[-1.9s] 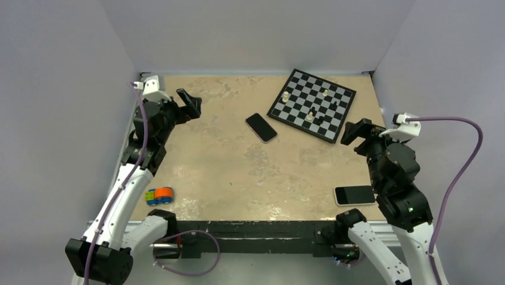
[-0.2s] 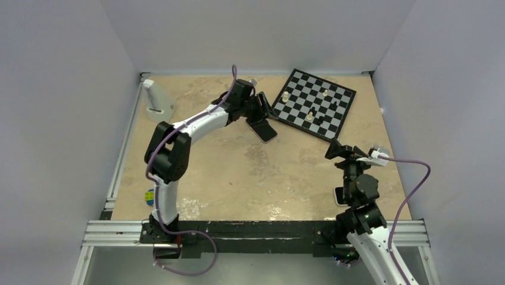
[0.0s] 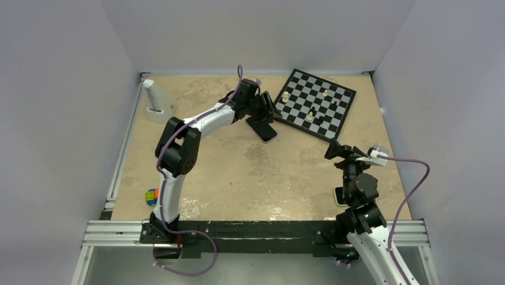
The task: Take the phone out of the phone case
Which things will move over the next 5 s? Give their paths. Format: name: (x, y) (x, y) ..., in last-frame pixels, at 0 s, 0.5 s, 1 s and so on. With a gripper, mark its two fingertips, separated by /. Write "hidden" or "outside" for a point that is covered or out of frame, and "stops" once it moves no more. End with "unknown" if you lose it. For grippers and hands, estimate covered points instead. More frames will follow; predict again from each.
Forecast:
black phone in a case: (261, 128) (261, 128) (259, 128) (250, 127) (250, 127) (250, 127) (247, 130) (241, 139) (238, 145) stops
robot's left gripper: (273, 121)/(282, 116) (277, 123)/(287, 118) (271, 129)/(283, 125) (253, 127)/(272, 127) (237, 120)/(257, 124) (240, 126)/(260, 129) (240, 131)/(258, 132) (230, 145)/(249, 147) (230, 138)/(250, 142) (229, 143)/(249, 147) (230, 144)/(247, 148)

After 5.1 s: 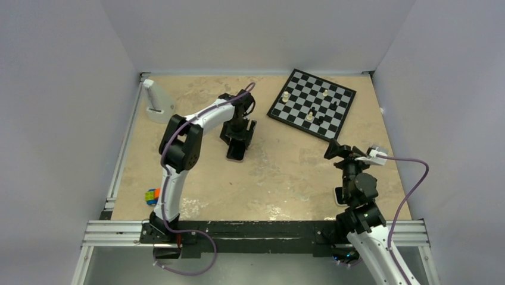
black phone in a case: (238, 147) (235, 142) (237, 144) (244, 146) (246, 147) (250, 146) (257, 144) (263, 142) (266, 145) (265, 160) (261, 174)
robot's left gripper: (230, 145)/(247, 148) (226, 132)/(245, 137) (233, 137)/(249, 148) (238, 138)/(251, 151) (239, 137)/(252, 151) (236, 129)/(255, 141) (229, 149)/(243, 147) (249, 151)/(252, 150) (252, 149)/(252, 149) (251, 160)/(252, 161) (248, 167)/(249, 168)
robot's right gripper: (332, 139)/(353, 146) (326, 141)/(348, 148) (299, 114)/(320, 118) (259, 127)/(270, 129) (249, 138)/(251, 138) (257, 138)/(258, 138) (271, 141)/(271, 141) (273, 139)/(273, 139) (270, 140)/(271, 142) (267, 159)/(270, 151) (262, 176)/(262, 169)

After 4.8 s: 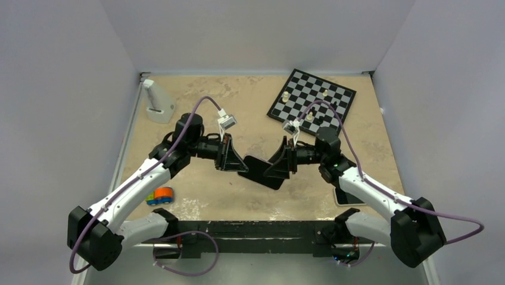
black phone in a case: (261, 172) (261, 176) (257, 183) (258, 162) (255, 162) (251, 168) (246, 174) (247, 173) (258, 164) (265, 159) (265, 159)
robot's left gripper: (248, 167)/(248, 168) (247, 169)/(248, 170) (244, 174)/(245, 176) (229, 156)/(239, 163) (247, 164)/(249, 166) (248, 175)/(248, 176) (245, 185)/(245, 186) (245, 183)/(246, 186) (229, 164)/(236, 169) (244, 168)/(246, 171) (247, 171)/(247, 171)
robot's right gripper: (263, 174)/(263, 166) (254, 168)/(256, 159) (246, 175)/(246, 174) (256, 146)/(257, 145) (249, 137)/(249, 137) (250, 142)/(254, 138) (247, 164)/(249, 160) (248, 167)/(248, 166) (269, 153)/(269, 153) stops

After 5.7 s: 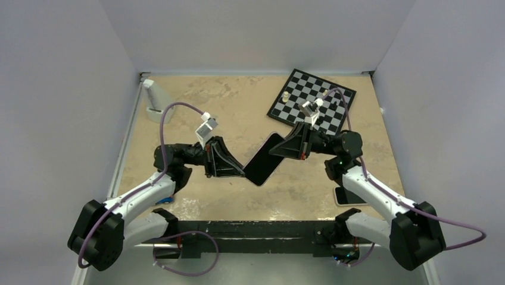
black phone in a case: (265, 159) (264, 153) (262, 148) (260, 146) (259, 145) (262, 147) (265, 153) (266, 154) (268, 155) (270, 153) (272, 153)
robot's left gripper: (247, 172)/(246, 173) (247, 169)/(246, 170) (249, 169)/(249, 170) (244, 159)/(244, 170) (246, 157)/(246, 170) (252, 160)/(252, 161) (250, 174)/(250, 175) (249, 173)/(249, 174) (239, 161)/(241, 168) (247, 159)/(248, 163) (250, 159)/(250, 160)
robot's right gripper: (269, 151)/(268, 150) (263, 140)/(262, 140) (255, 134)/(254, 135) (257, 130)/(256, 130) (257, 129)/(256, 129) (258, 131)/(260, 129) (263, 160)/(262, 151) (261, 159)/(261, 158) (271, 148)/(271, 147) stops

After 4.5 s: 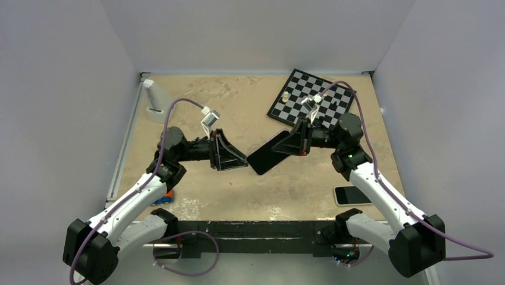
black phone in a case: (271, 153) (272, 154) (273, 153) (272, 137) (271, 116) (270, 110) (269, 112) (267, 115) (259, 124) (266, 116) (270, 109)
robot's left gripper: (248, 158)/(248, 162) (250, 160)/(250, 161) (250, 159)/(249, 161) (253, 142)/(251, 144) (252, 126)/(251, 127) (252, 123)/(251, 125) (253, 126)/(253, 128) (255, 132)/(255, 135) (251, 127)/(253, 131) (248, 145)/(250, 152) (256, 141)/(257, 145)
robot's right gripper: (272, 147)/(272, 147) (273, 149)/(273, 148) (275, 149)/(274, 149) (274, 130)/(273, 129) (269, 105)/(268, 105) (265, 94)/(264, 95) (264, 95)/(262, 95) (260, 96)/(259, 97) (249, 104)/(248, 105) (261, 97)/(260, 98) (272, 89)/(272, 90)

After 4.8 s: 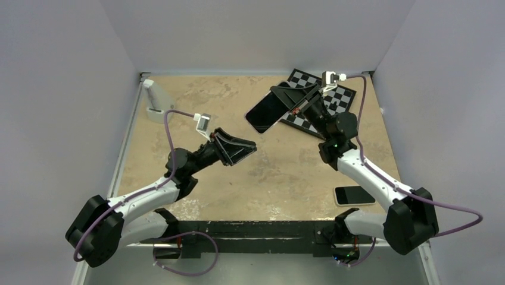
black phone in a case: (270, 108) (270, 110) (270, 111) (269, 111) (266, 111) (262, 114) (263, 118) (263, 112) (260, 108) stops
robot's left gripper: (255, 143)/(256, 147) (260, 137)/(260, 140) (265, 134)/(264, 135) (267, 134)/(266, 135) (266, 135)/(266, 135) (259, 136)/(260, 138) (262, 138)/(263, 142) (254, 130)/(255, 132) (244, 127)/(246, 127) (238, 127)/(243, 125) (232, 122)/(239, 124)
robot's right gripper: (272, 87)/(272, 87) (272, 91)/(272, 91) (270, 92)/(270, 92) (269, 93)/(269, 93) (269, 93)/(269, 93) (259, 92)/(259, 93) (262, 100)/(261, 102) (264, 97)/(264, 98) (261, 99)/(261, 100) (261, 101)/(261, 101) (259, 103)/(259, 103)

